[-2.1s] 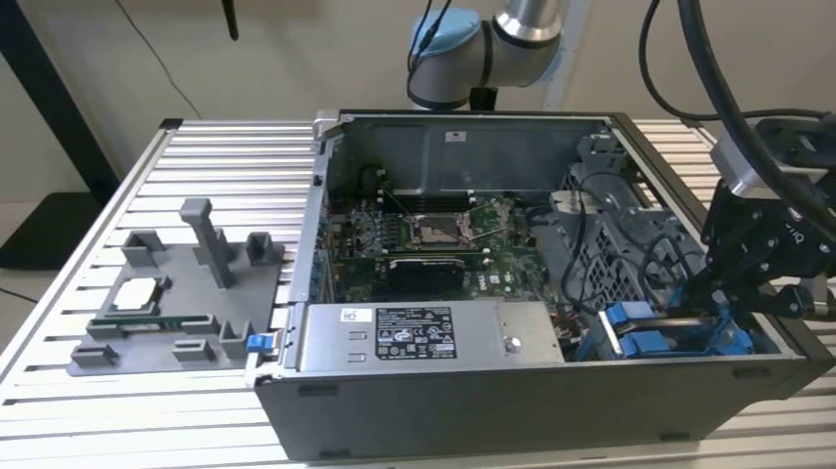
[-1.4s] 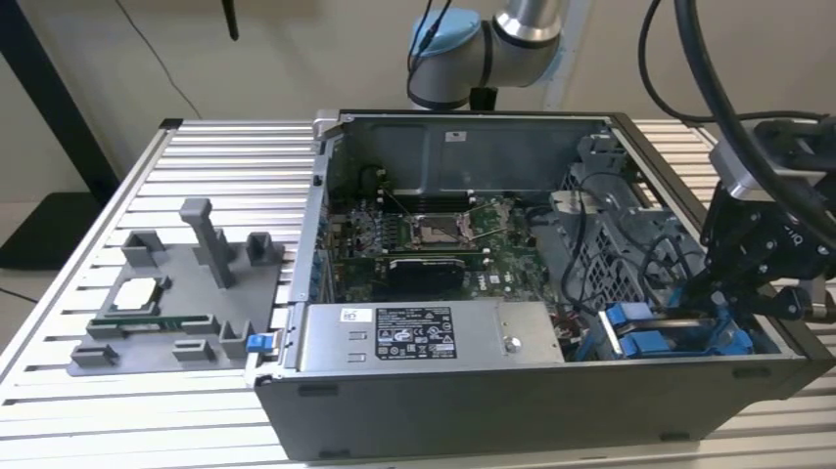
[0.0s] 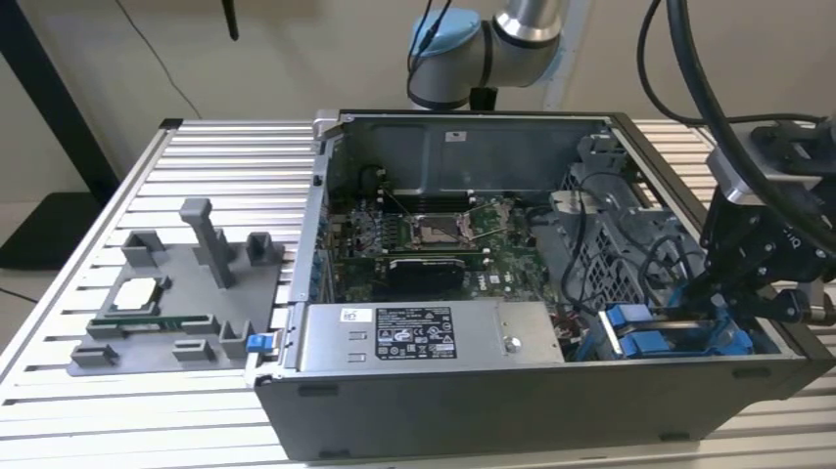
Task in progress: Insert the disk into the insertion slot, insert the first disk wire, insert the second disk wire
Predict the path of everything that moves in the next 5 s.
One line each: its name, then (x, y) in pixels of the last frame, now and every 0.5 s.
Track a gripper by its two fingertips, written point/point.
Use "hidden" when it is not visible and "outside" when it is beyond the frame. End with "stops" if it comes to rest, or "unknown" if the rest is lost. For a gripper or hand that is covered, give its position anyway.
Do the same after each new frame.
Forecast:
gripper: (698, 299)/(698, 299) (699, 300)/(699, 300) (696, 300)/(696, 300) (695, 301)/(695, 301) (692, 305)/(692, 305) (683, 258)/(719, 341) (693, 243)/(732, 327) (697, 231)/(739, 315) (700, 226)/(742, 310) stops

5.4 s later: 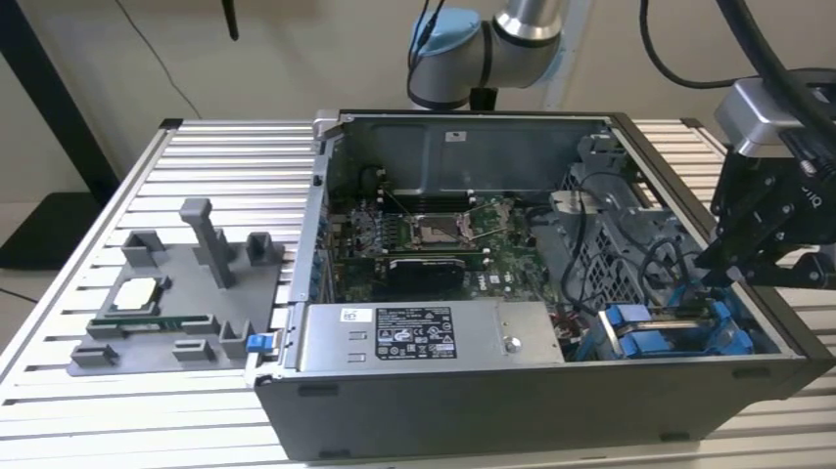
gripper: (701, 224)/(743, 309) (703, 224)/(745, 308) (706, 223)/(749, 307) (709, 221)/(752, 304) (711, 217)/(754, 298) (718, 216)/(762, 296) (720, 219)/(764, 299) (716, 222)/(759, 302) (724, 270)/(724, 270) stops

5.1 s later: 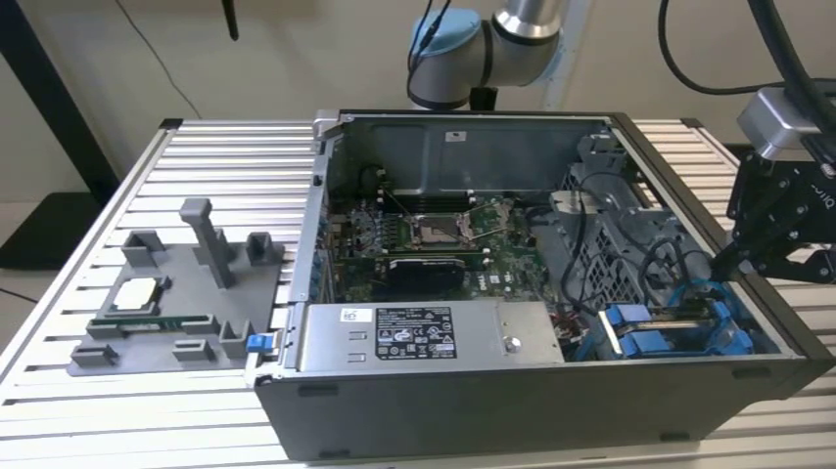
black disk wire: (679, 264) (679, 263) (679, 260) (678, 256) (677, 253) (675, 249) (672, 244) (668, 240) (664, 236) (658, 233) (654, 231)
gripper: (724, 270)/(724, 270) (724, 269)/(724, 269) (727, 264)/(727, 264) (729, 259)/(729, 259) (729, 254)/(729, 254) (728, 249)/(728, 249) (724, 244)/(724, 244) (722, 237)/(722, 237) (718, 230)/(718, 230) (711, 225)/(711, 225) (703, 224)/(703, 224)

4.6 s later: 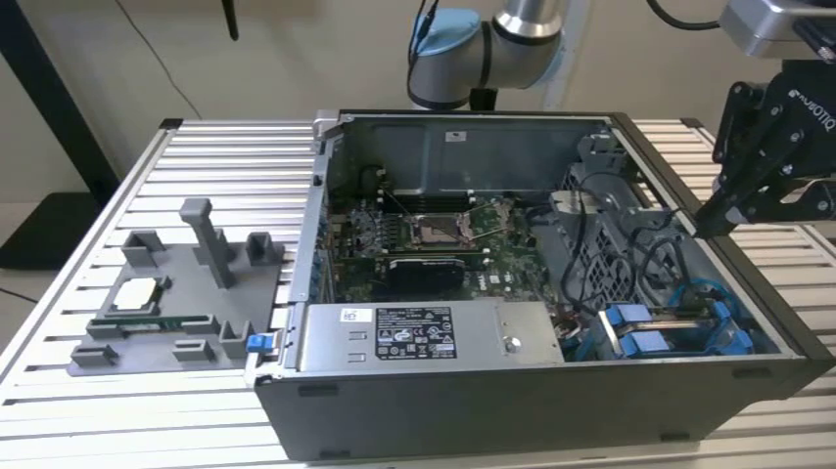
black disk wire: (657, 232) (653, 231) (652, 231) (652, 231) (649, 231) (646, 231) (642, 232) (639, 234) (636, 239) (635, 243) (634, 246)
gripper: (710, 224)/(710, 224) (702, 224)/(702, 224) (702, 224)/(702, 224) (702, 224)/(702, 224) (700, 224)/(700, 224) (693, 224)/(693, 224) (684, 230)/(684, 230) (679, 236)/(679, 236) (675, 243)/(675, 243) (673, 250)/(673, 250) (672, 256)/(672, 256)

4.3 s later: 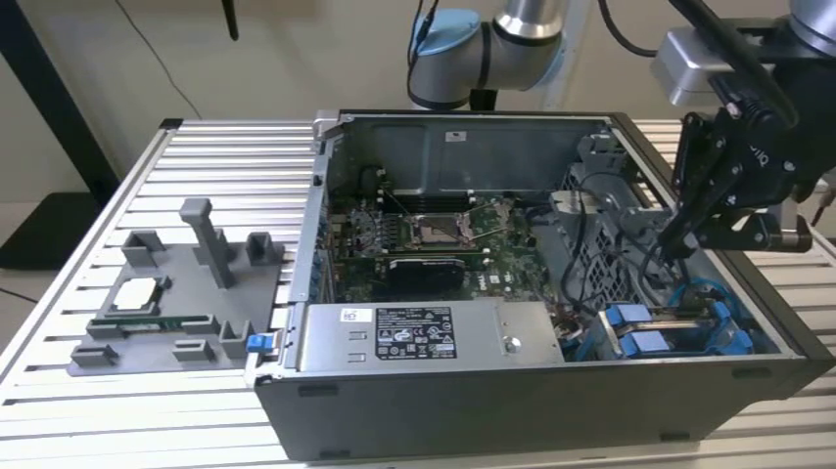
black disk wire: (635, 242) (634, 245) (634, 248) (633, 251) (632, 253) (631, 256) (631, 257) stops
gripper: (674, 247)/(674, 247) (672, 254)/(672, 254) (671, 260)/(671, 260) (670, 263)/(670, 263) (670, 263)/(670, 263) (669, 265)/(669, 265) (668, 267)/(668, 267) (668, 268)/(668, 268) (668, 268)/(668, 268) (667, 271)/(667, 271) (669, 275)/(669, 275)

